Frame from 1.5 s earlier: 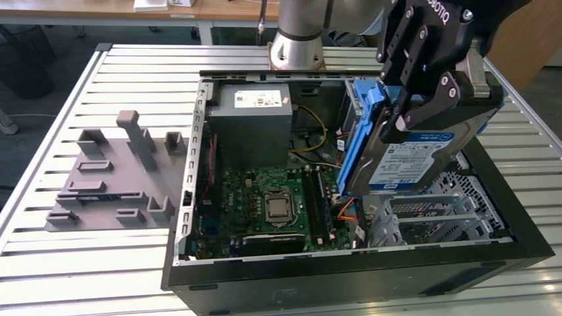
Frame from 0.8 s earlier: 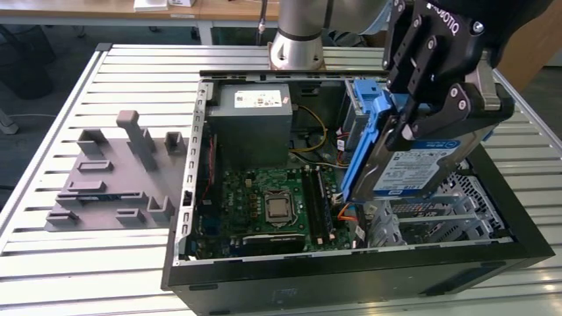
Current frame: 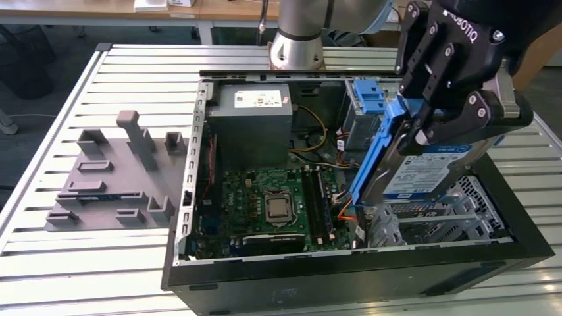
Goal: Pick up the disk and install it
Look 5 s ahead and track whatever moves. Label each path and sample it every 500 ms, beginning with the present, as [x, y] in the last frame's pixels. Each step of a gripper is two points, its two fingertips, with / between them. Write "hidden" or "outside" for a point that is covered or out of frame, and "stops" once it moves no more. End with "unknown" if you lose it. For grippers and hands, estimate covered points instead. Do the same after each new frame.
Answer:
hard disk in blue caddy: [430, 154] [434, 154] [439, 155] [443, 156] [447, 157] [452, 158] [458, 161] [464, 162] [469, 163] [472, 164] [473, 165]
gripper: [399, 128]/[408, 150] [409, 129]/[418, 151] [412, 129]/[422, 151] [413, 129]/[423, 151] [417, 131]/[427, 153] [423, 133]/[433, 154] [428, 135]/[438, 156] [435, 136]/[446, 157] [441, 137]/[452, 159] stops

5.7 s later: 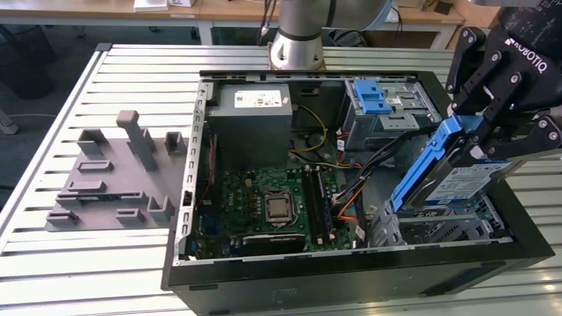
gripper: [446, 141]/[458, 162] [446, 141]/[458, 162] [447, 142]/[458, 163] [446, 143]/[457, 164] [445, 145]/[456, 166] [444, 146]/[455, 167] [443, 148]/[454, 168] [442, 149]/[452, 170] [441, 150]/[451, 171] stops

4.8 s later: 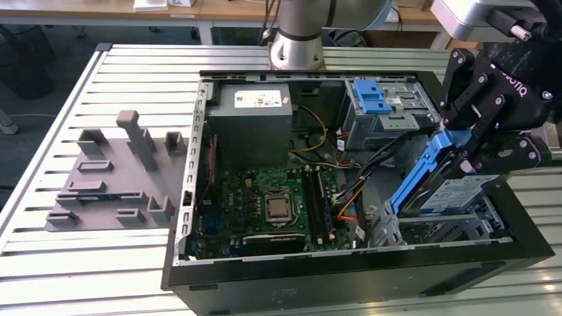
hard disk in blue caddy: [469, 176] [468, 176] [467, 177] [465, 178] [464, 179] [463, 180] [462, 181] [460, 182] [459, 184] stops
gripper: [439, 153]/[449, 173] [438, 154]/[448, 175] [437, 155]/[447, 176] [436, 157]/[446, 177] [435, 158]/[445, 179] [434, 159]/[444, 180] [433, 161]/[443, 181] [432, 162]/[442, 182] [431, 163]/[441, 184] stops

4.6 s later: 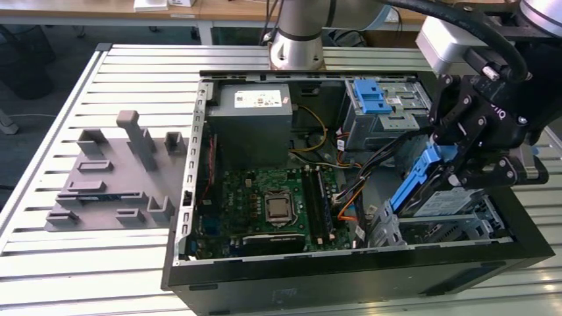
hard disk in blue caddy: [458, 185] [456, 186] [455, 188] [454, 189] [452, 190] [451, 192] [449, 193] [448, 194] [446, 196] [444, 197] [442, 199]
gripper: [430, 165]/[439, 185] [429, 167]/[438, 187] [428, 168]/[437, 188] [426, 170]/[435, 190] [425, 172]/[434, 191] [424, 173]/[433, 193] [423, 175]/[431, 194] [422, 176]/[430, 196] [421, 178]/[429, 197] stops

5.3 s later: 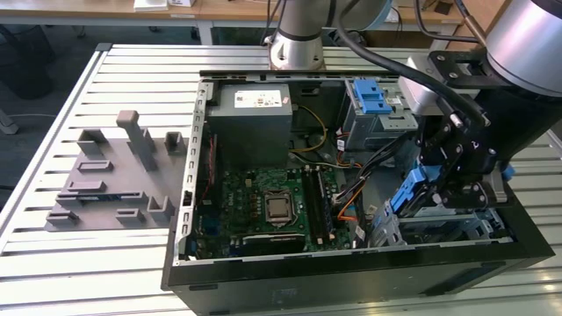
hard disk in blue caddy: [441, 200] [440, 201] [439, 202] [438, 203] [437, 204] [431, 210] [419, 221] stops
gripper: [417, 182]/[425, 201] [417, 183]/[425, 202] [417, 183]/[425, 202] [416, 184]/[424, 203] [415, 186]/[423, 205] [414, 187]/[422, 206] [413, 184]/[423, 208] [413, 184]/[423, 208] [416, 193]/[419, 200] stops

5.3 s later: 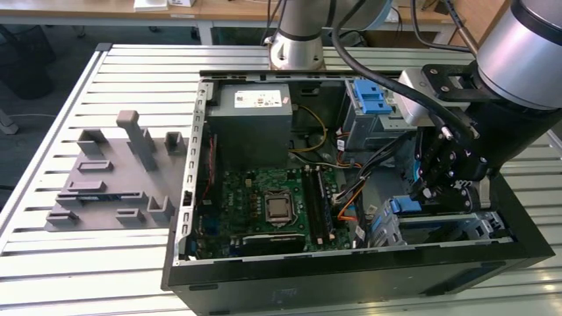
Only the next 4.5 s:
gripper: [417, 196]/[418, 197] [419, 196]/[419, 196] [424, 195]/[424, 196] [428, 195]/[429, 195] [429, 194]/[430, 194] [430, 192]/[430, 192] [432, 189]/[432, 189] [435, 185]/[435, 186] [439, 182]/[439, 183] [443, 180]/[443, 180]

